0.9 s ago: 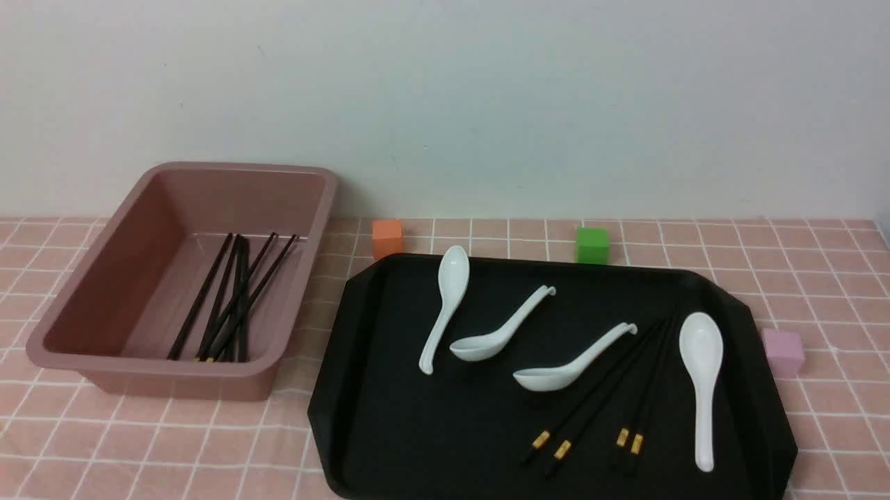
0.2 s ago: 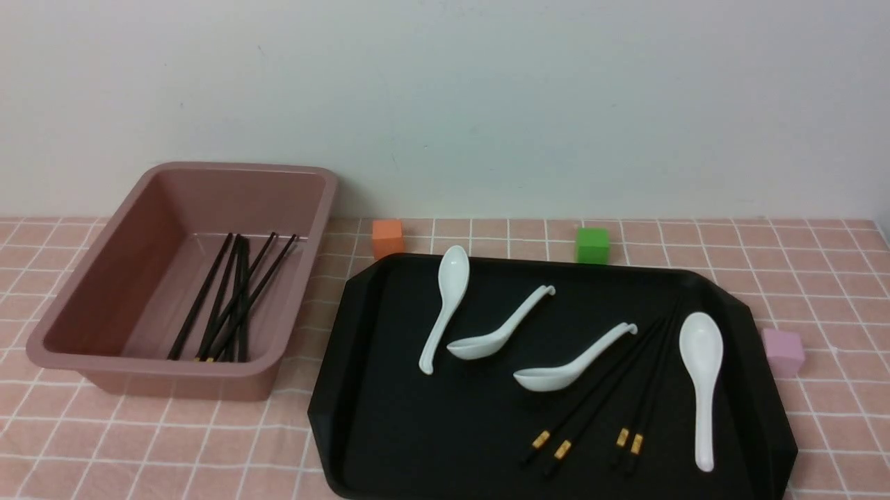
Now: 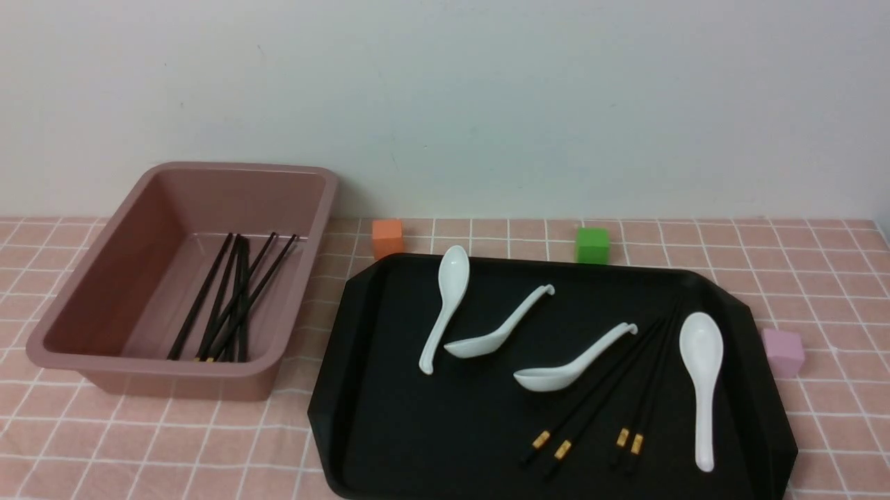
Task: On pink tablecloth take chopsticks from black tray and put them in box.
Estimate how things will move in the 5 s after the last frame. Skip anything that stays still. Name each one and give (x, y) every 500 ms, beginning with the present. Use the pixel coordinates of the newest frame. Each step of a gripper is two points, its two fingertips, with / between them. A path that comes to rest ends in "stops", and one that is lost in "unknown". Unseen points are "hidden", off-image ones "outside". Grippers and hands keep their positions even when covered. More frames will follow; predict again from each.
black chopstick pair with gold bands: (648, 390) (648, 390) (648, 390) (648, 390) (648, 390) (648, 390) (647, 390) (647, 389) (637, 376) (531, 285) (226, 170)
white soup spoon: (572, 362) (572, 362) (572, 362) (572, 362) (572, 362) (569, 361) (565, 359) (561, 356) stops
robot's right gripper: outside outside outside outside outside (650, 425)/(662, 425) (613, 416)/(661, 422) (628, 417)/(659, 422) (648, 432)/(666, 434) (532, 309)/(550, 309) (218, 220)/(236, 217)

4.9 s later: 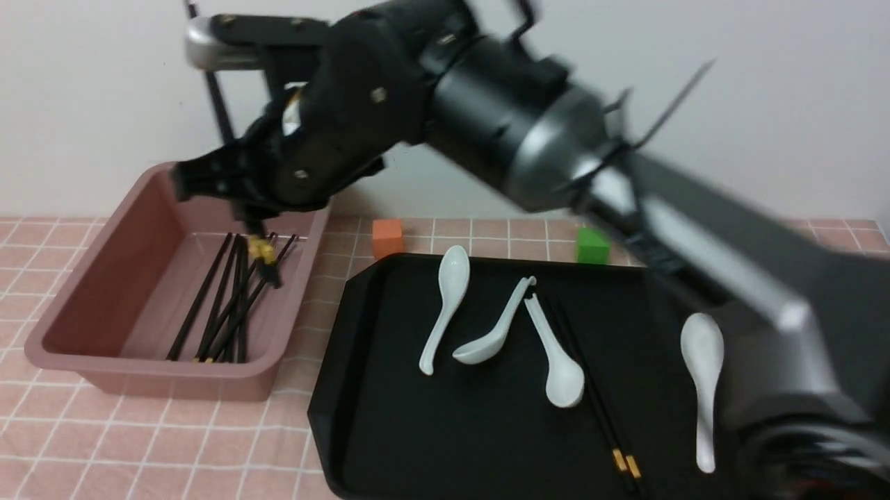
black chopstick pair with gold bands: (229, 146) (214, 265) (220, 294) stops
robot's right gripper: (237, 206)/(257, 203) (213, 256)/(260, 246) (233, 68)/(270, 62) (493, 302)/(493, 302) (605, 372)/(605, 372) outside outside stops

